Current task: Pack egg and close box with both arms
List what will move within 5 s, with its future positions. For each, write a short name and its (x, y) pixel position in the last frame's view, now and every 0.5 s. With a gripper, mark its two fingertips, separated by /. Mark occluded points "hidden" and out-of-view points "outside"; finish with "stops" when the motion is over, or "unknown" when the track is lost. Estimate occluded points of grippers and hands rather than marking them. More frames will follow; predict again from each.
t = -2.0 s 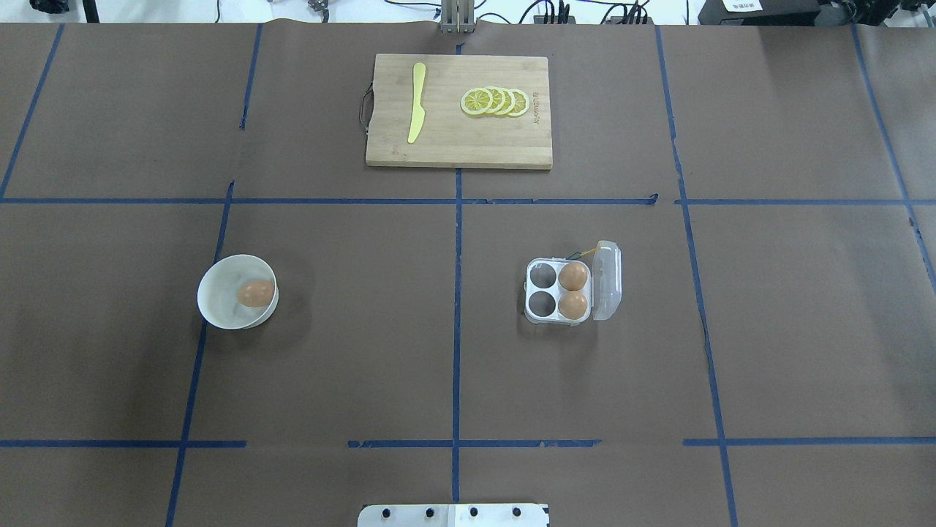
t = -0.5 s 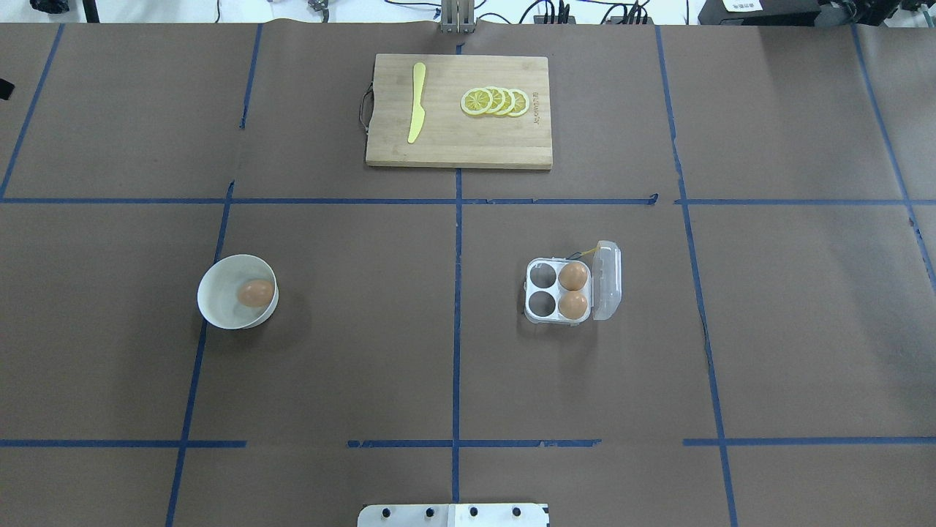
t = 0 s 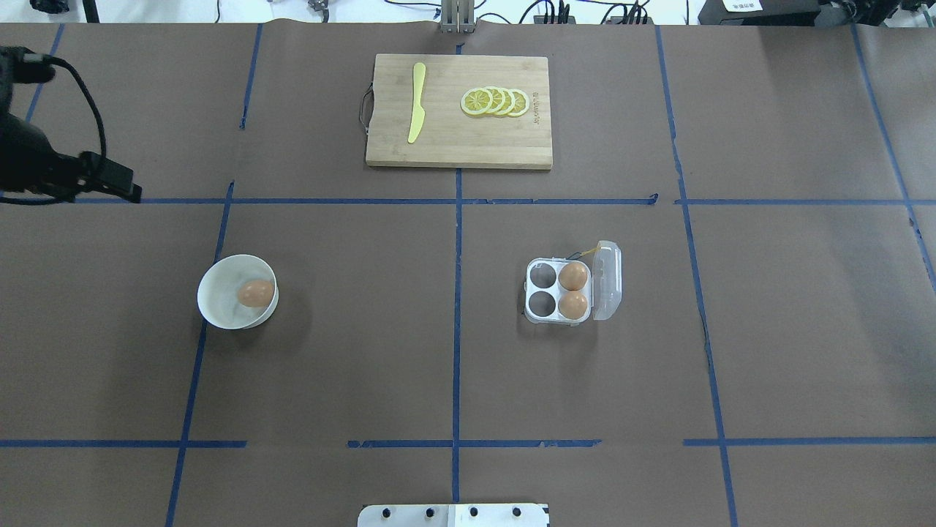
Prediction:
brown egg: (256, 293) (256, 293) (256, 293) (256, 293) (256, 293) (256, 293) hidden hidden (250, 275) stops
robot's left gripper: (72, 190)/(133, 193) (162, 270)/(220, 264) (195, 277)/(246, 271) (208, 277)/(257, 271) (214, 282)/(261, 277) (219, 291)/(265, 287) (223, 298)/(268, 294) (224, 300)/(269, 296) (226, 302)/(267, 299) (231, 301)/(268, 298) (237, 298)/(276, 295)

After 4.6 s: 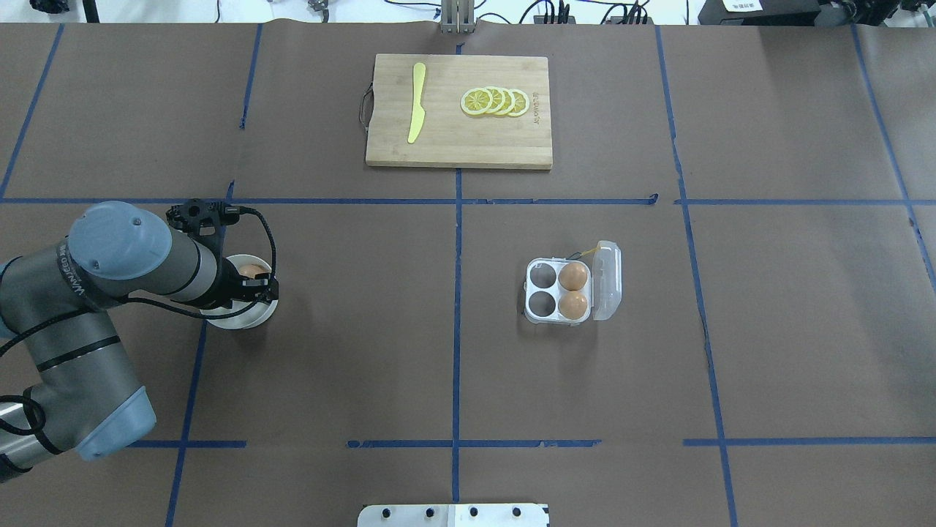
brown egg: (250, 275) (251, 274) (252, 272) (253, 270) (254, 265) (251, 262) (246, 261) (249, 250) (249, 241) (244, 236) (258, 231)
white bowl: (238, 291) (241, 290) (243, 288) (244, 286) (245, 281) (245, 276) (243, 271) (245, 261) (243, 254) stops
robot's left gripper: (231, 301)/(269, 298) (239, 297)/(278, 295) (237, 295)/(276, 293) (240, 289)/(268, 287) (251, 283)/(259, 283) (232, 278)/(269, 275) (226, 262)/(269, 258) (228, 251)/(270, 247) (235, 247)/(271, 244) (232, 237)/(268, 233) (219, 239)/(257, 234)

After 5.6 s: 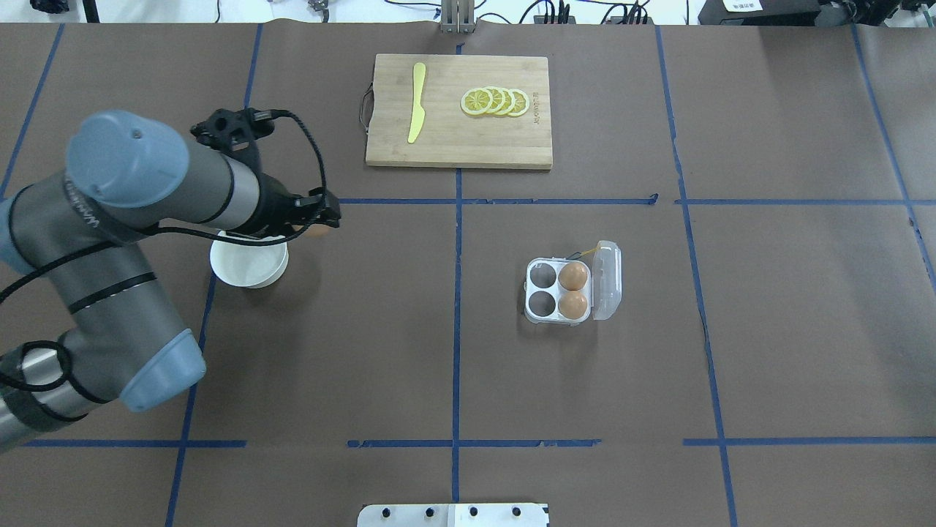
brown egg: (312, 224) (531, 280) hidden hidden hidden (546, 274) stops
robot's left gripper: (372, 247)/(409, 234) (509, 294)/(544, 279) (536, 292)/(570, 278) (525, 291)/(574, 272) (492, 258)/(544, 240) (401, 195)/(458, 181) (270, 109)/(333, 104) (134, 60)/(198, 72) (37, 37)/(104, 59) outside/(46, 84) outside
robot's right gripper: outside outside outside outside outside (824, 194)/(868, 209) (723, 265)/(739, 270) (621, 296)/(621, 296) (536, 282)/(536, 282) (548, 234)/(572, 240) (694, 179)/(754, 184)

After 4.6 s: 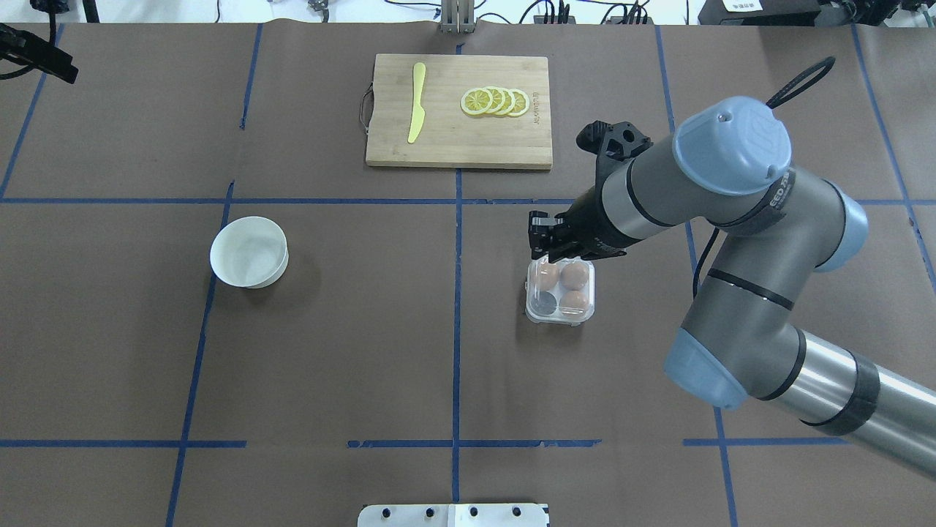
robot's left gripper: outside/(18, 89) outside outside outside outside outside stops
robot's right gripper: (576, 208)/(613, 218) (767, 185)/(828, 184) outside outside outside outside outside outside outside stops

